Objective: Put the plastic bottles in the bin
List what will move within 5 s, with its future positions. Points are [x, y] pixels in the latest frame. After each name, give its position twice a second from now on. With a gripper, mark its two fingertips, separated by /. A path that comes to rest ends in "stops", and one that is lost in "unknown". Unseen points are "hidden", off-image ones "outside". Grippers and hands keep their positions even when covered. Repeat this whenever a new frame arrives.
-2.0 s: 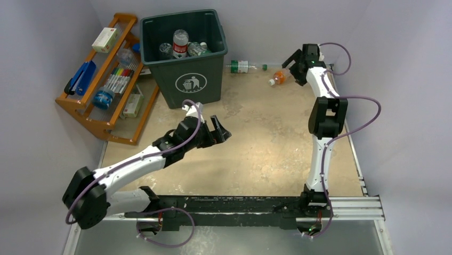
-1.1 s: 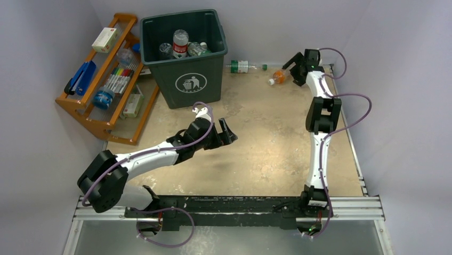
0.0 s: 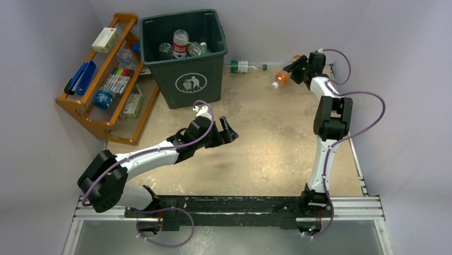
orange plastic bottle: [287, 72] [280, 46] [262, 24] [244, 18] [225, 14] [207, 23] [175, 49] [170, 55] stops
robot's left gripper: [221, 140]/[237, 135] [218, 141]/[235, 137] [217, 142]/[234, 138] [216, 143]/[232, 138] [215, 142]/[231, 138] stops
robot's right gripper: [284, 69]/[289, 76] [276, 45]/[282, 50] [256, 26]/[263, 29] [242, 14]/[249, 15] [221, 6]/[228, 4] [201, 22]/[209, 19] [196, 27]/[212, 20] [213, 21]/[230, 18] [221, 38]/[237, 37] [222, 39]/[233, 38] [221, 40]/[226, 40]

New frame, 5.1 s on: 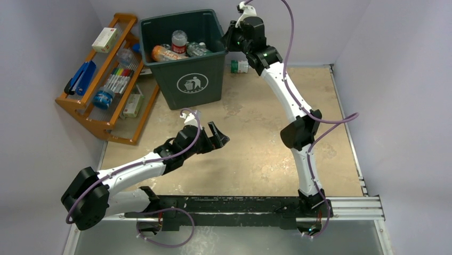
orange plastic bottle: [170, 56] [173, 67] stops
clear bottle with green label: [246, 67] [246, 67] [246, 67] [246, 67] [241, 67] [237, 67] [236, 70] [236, 69] [236, 66] [232, 69] [227, 72]
robot's left gripper: [212, 143]/[228, 138] [212, 143]/[228, 138] [212, 146]/[229, 141] [215, 146]/[232, 141] [216, 145]/[233, 140] [216, 145]/[233, 140] [218, 145]/[235, 141] stops
robot's right gripper: [222, 39]/[225, 40] [234, 40]/[247, 42] [289, 39]/[294, 44] [279, 60]/[280, 62] [269, 64]/[270, 66] [258, 72]/[259, 74] [253, 82]/[254, 84] [260, 62]/[263, 65] [260, 65]/[263, 69] [247, 63]/[250, 66] [239, 81]/[242, 83]

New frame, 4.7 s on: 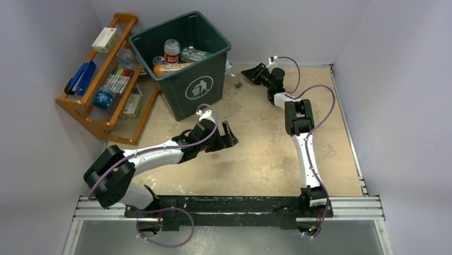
clear bottle with green label: [229, 72] [226, 72] [222, 73] [221, 73] [221, 73] hidden hidden [229, 81] [238, 80] [248, 78] [256, 74]
robot's left gripper: [221, 145]/[238, 141] [221, 147]/[238, 143] [219, 148]/[236, 144] [219, 148]/[236, 144] [219, 149]/[236, 145] [220, 149]/[237, 145] [220, 149]/[237, 146] [220, 150]/[237, 147] [225, 142]/[243, 139] [228, 141]/[246, 137] [224, 140]/[242, 136]
robot's right gripper: [241, 73]/[244, 75] [238, 80]/[243, 83] [230, 71]/[235, 74] [225, 80]/[230, 82] [224, 83]/[229, 84] [221, 87]/[225, 88] [222, 90]/[224, 91] [236, 100]/[238, 101] [246, 109]/[249, 111] [253, 105]/[255, 107] [258, 95]/[261, 97]

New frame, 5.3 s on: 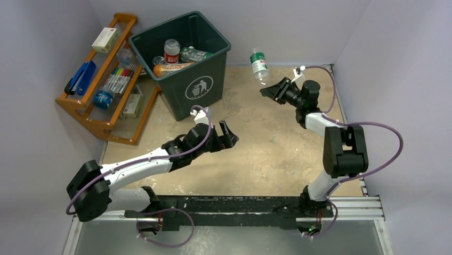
clear bottle with green label: [259, 68] [263, 61] [255, 30] [222, 10] [203, 9] [192, 27] [182, 45] [177, 56] stops
robot's left gripper: [220, 142]/[237, 138] [208, 142]/[225, 137] [197, 144]/[214, 138] [189, 146]/[208, 140] [175, 135]/[195, 125] [175, 130]/[194, 119] [176, 124]/[195, 113] [174, 122]/[193, 111] stops
robot's right gripper: [261, 90]/[264, 92] [265, 86]/[268, 87] [258, 61]/[261, 61] [227, 39]/[230, 37] [210, 36]/[213, 34] [206, 37]/[211, 34] [209, 37]/[219, 32] [221, 30]/[232, 27] [220, 34]/[229, 30] [219, 36]/[228, 31] [213, 38]/[222, 33]

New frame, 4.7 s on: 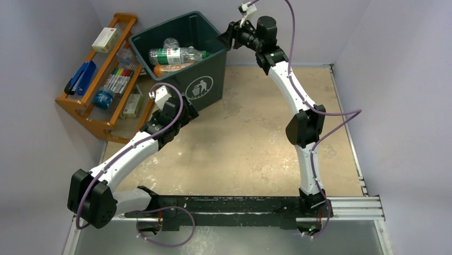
orange plastic bottle: [174, 70] [174, 70] [175, 72] [179, 73] [183, 71] [183, 65] [184, 61] [184, 60] hidden hidden hidden
clear bottle with green label: [177, 56] [177, 56] [174, 60] [177, 60] [183, 56] [185, 52] [187, 49] [188, 48] [188, 54] [190, 59] [200, 56]
dark green bin: [183, 64] [183, 64] [182, 66] [187, 66] [193, 64] [193, 63] [194, 62] [194, 62] [197, 64] [203, 66] [214, 65]
robot's left gripper: [176, 120]/[194, 109] [176, 120]/[194, 109] [176, 121]/[194, 110] [175, 121]/[193, 109] [174, 116]/[193, 105] [172, 104]/[189, 93] [173, 103]/[191, 92] [174, 104]/[192, 95] [175, 105]/[193, 95] [160, 109]/[178, 98] [170, 106]/[187, 96]
robot's right gripper: [216, 38]/[224, 33] [214, 39]/[222, 35] [220, 35]/[220, 35] [225, 40]/[225, 39] [233, 48]/[233, 47] [227, 55]/[227, 55] [232, 49]/[240, 48] [230, 49]/[238, 48] [234, 45]/[238, 45] [241, 43]/[243, 43] [253, 46]/[254, 46]

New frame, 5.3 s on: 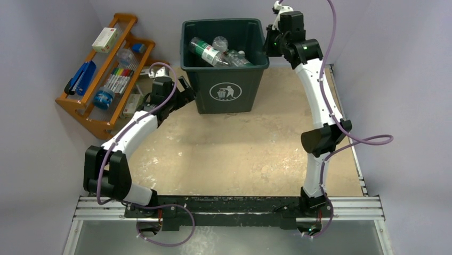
clear bottle with green label: [211, 54] [224, 55] stops
dark green bin: [225, 65] [239, 66] stops
robot's left gripper: [179, 103]/[195, 94] [185, 99]/[203, 91] [172, 94]/[190, 85] [160, 112]/[179, 102] [150, 128]/[171, 122] [142, 130]/[162, 124] [138, 126]/[157, 119] [144, 124]/[164, 120] [142, 123]/[162, 119] stops
robot's right gripper: [265, 48]/[266, 48] [276, 48]/[282, 48] [285, 45]/[309, 47] [299, 83]/[322, 88] [301, 114]/[321, 121] [307, 112]/[326, 121] [315, 107]/[333, 117] [312, 106]/[332, 114] [306, 107]/[326, 112] stops

